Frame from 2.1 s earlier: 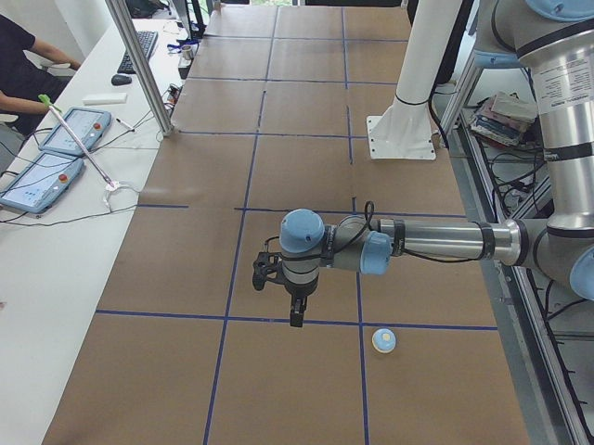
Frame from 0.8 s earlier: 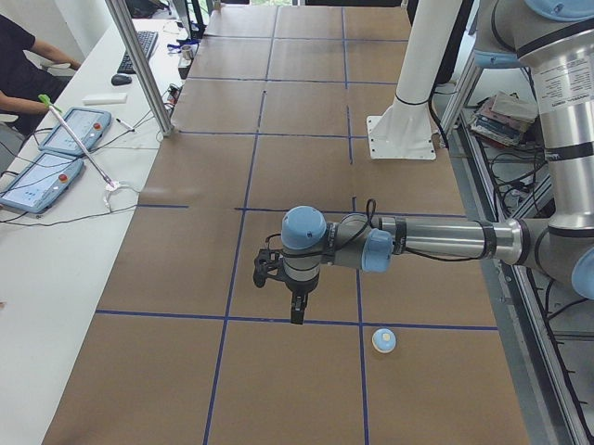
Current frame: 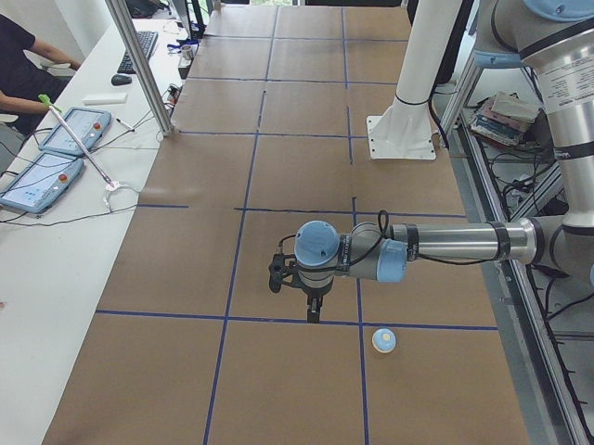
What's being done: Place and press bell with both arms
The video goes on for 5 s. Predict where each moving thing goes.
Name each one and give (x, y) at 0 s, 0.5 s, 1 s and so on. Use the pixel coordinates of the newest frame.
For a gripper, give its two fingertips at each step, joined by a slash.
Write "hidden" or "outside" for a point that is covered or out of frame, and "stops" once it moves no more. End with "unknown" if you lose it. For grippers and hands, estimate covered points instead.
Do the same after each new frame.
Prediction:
small blue and white bell: (384, 340) (384, 340) (384, 340) (384, 340) (384, 340) (384, 340) (377, 328) (369, 316) (361, 303) (337, 255) (311, 203)
robot's left gripper: (314, 315)/(317, 283) (322, 315)/(326, 284) (346, 332)/(350, 302) (371, 344)/(374, 314) (380, 353)/(384, 323) (382, 353)/(387, 323) (381, 353)/(386, 325) (381, 348)/(385, 328) (349, 299)/(354, 281) (305, 227)/(309, 211) (291, 174)/(294, 162)

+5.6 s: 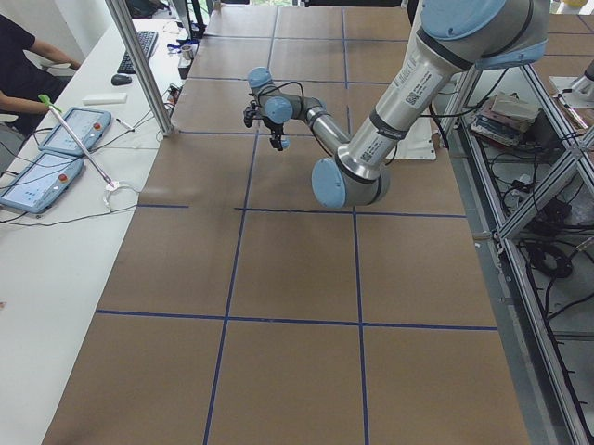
small blue and white bell: (281, 142) (270, 132) (268, 131) (267, 131) (267, 131) (267, 131) (267, 131) hidden hidden hidden hidden
robot's left gripper: (274, 143)/(275, 133) (270, 138)/(270, 129) (268, 136)/(269, 126) (266, 137)/(267, 125) (257, 127)/(258, 113) (247, 124)/(248, 107) (244, 149)/(242, 128) (248, 168)/(249, 147) stops
robot's right gripper: (306, 10)/(303, 5) (305, 11)/(301, 6) (303, 12)/(299, 7) (303, 12)/(299, 7) (296, 15)/(293, 10) (281, 35)/(282, 28) (282, 74)/(285, 64) (271, 106)/(277, 100) (265, 117)/(265, 117) (265, 120)/(265, 120) (266, 122)/(266, 122)

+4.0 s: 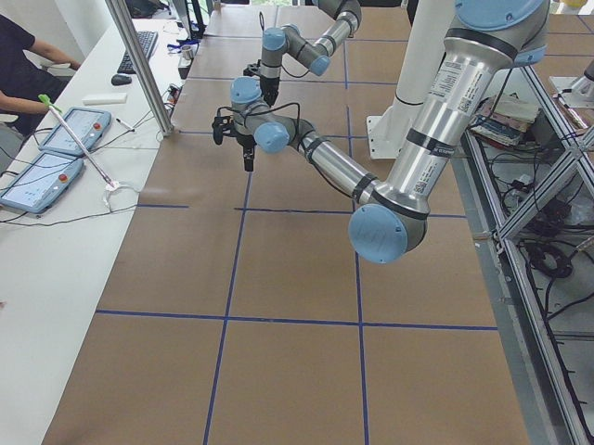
robot's left gripper: (250, 171)/(250, 149) (250, 170)/(250, 149) (250, 170)/(251, 148) (250, 169)/(251, 148) (250, 169)/(251, 147) (251, 169)/(252, 147) (252, 170)/(253, 148) (255, 185)/(258, 163) (257, 237)/(266, 212) (274, 297)/(288, 269) (290, 327)/(303, 296)
robot's right gripper: (265, 118)/(265, 118) (265, 120)/(265, 120) (266, 122)/(266, 122) (268, 124)/(268, 124) (268, 126)/(268, 126) (268, 126)/(268, 126) (265, 108)/(265, 108) (271, 58)/(271, 58) (274, 20)/(278, 17) (285, 3)/outside (294, 5)/outside

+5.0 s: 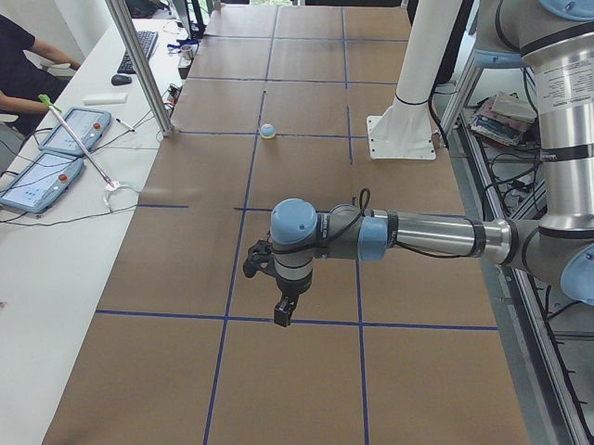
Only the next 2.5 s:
robot's left gripper: (291, 328)/(303, 297) (299, 325)/(303, 291) stops
robot's right gripper: (294, 5)/outside (298, 12)/(297, 6) stops

